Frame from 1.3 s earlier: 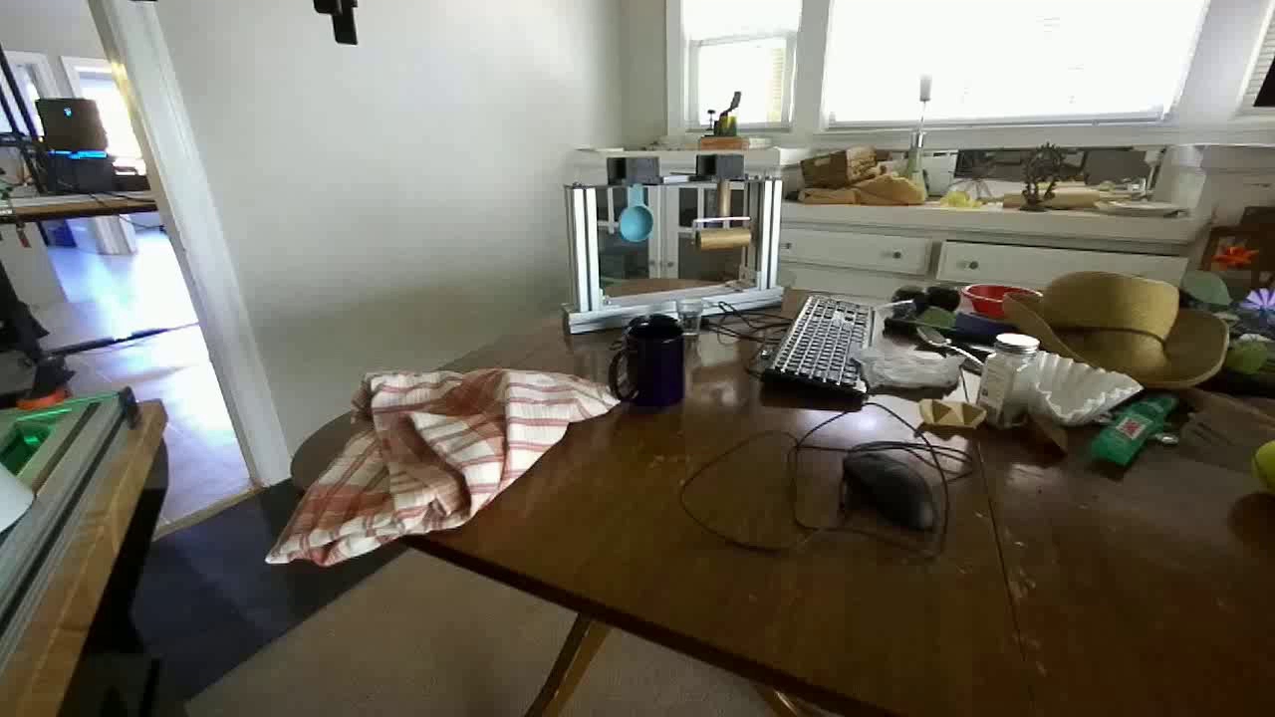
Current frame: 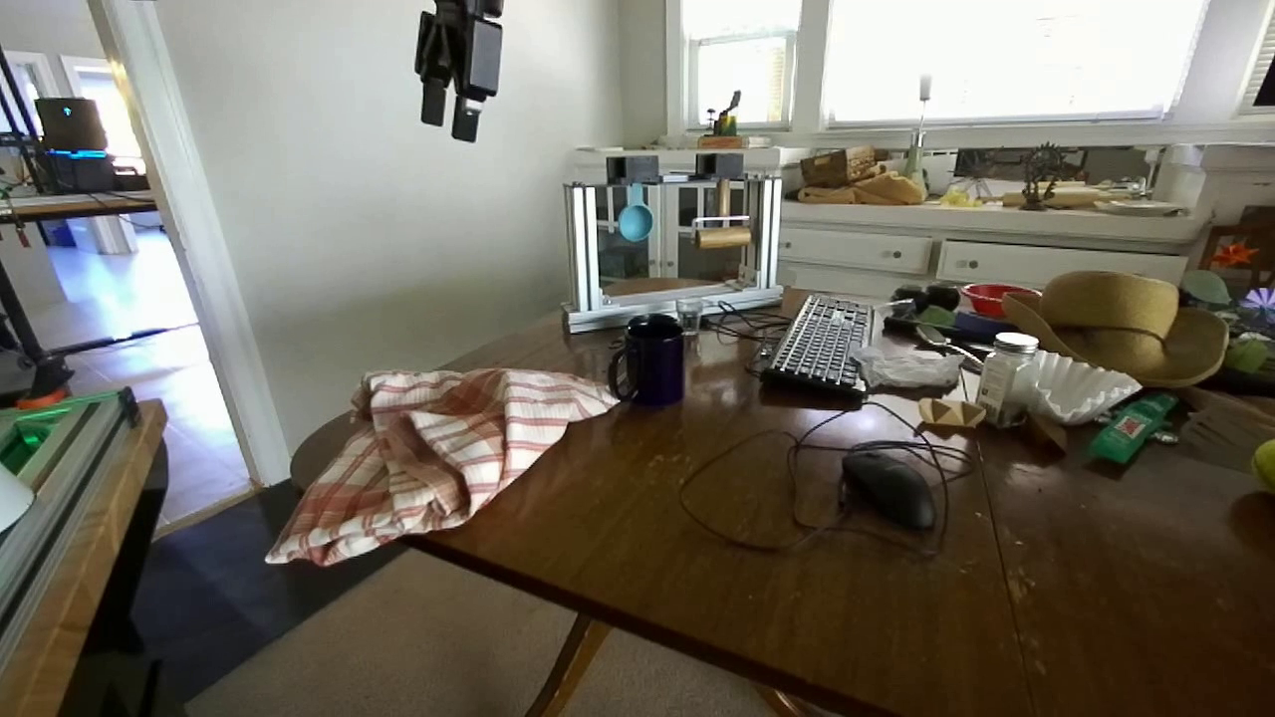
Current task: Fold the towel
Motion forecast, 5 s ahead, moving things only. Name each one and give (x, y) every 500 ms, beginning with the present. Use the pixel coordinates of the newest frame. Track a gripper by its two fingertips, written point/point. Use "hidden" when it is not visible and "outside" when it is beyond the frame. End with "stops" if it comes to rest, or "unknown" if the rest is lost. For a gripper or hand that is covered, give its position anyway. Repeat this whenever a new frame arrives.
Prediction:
red and white plaid towel: (434, 452) (434, 452) (434, 452) (434, 452) (434, 452) (434, 452) (434, 452) (431, 452) (421, 455) (456, 458) (560, 466)
gripper: (463, 141)/(433, 127) (466, 132)/(433, 119) (536, 185)/(477, 161) (547, 265)/(479, 231) (555, 354)/(486, 314) (561, 370)/(493, 329) (581, 396)/(513, 363) (581, 428)/(518, 396) (538, 417)/(510, 399) (553, 410)/(546, 405) (655, 408)/(648, 403)

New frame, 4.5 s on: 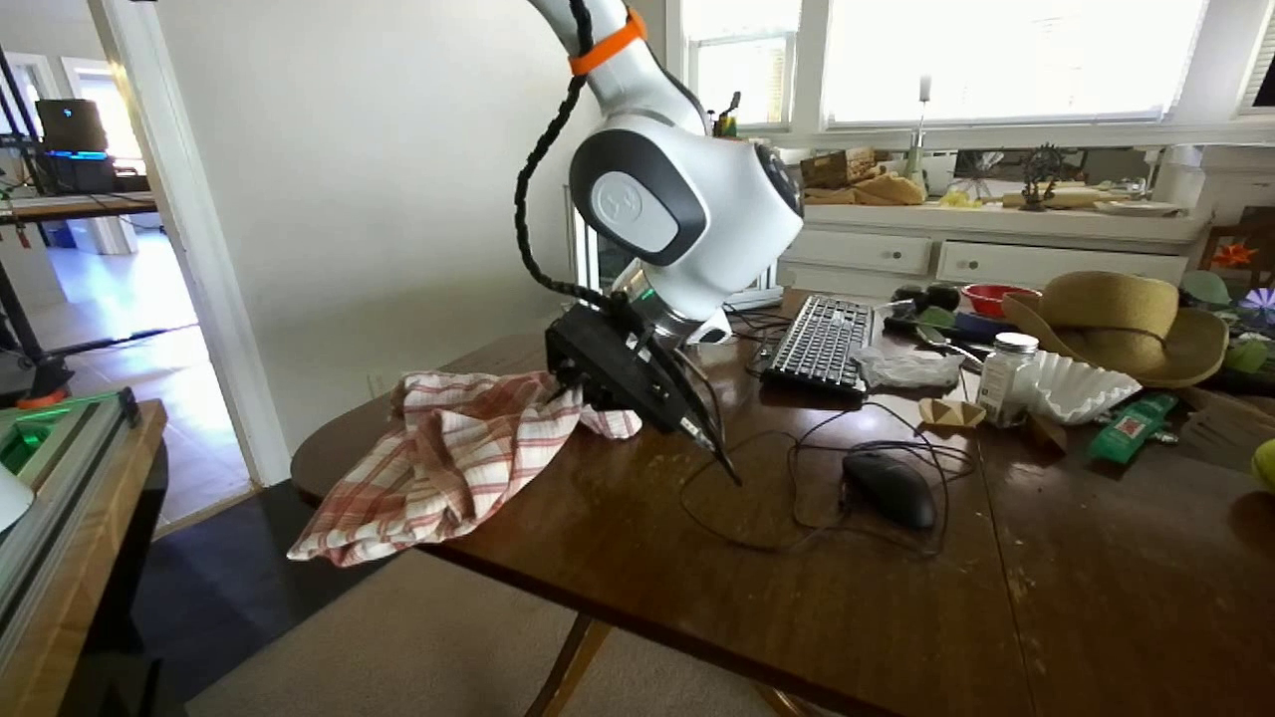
red and white plaid towel: (458, 458) (568, 465) (681, 454) (700, 448) (707, 466) (705, 474) (679, 486) (671, 522) (651, 525) (666, 492) (668, 468)
gripper: (558, 410)/(552, 405) (663, 408)/(656, 402) (780, 399)/(772, 395) (788, 379)/(779, 378) (799, 407)/(789, 410) (784, 384)/(776, 391) (727, 391)/(720, 398) (696, 462)/(689, 469) (682, 475)/(673, 479) (699, 443)/(691, 446) (670, 418)/(622, 418)

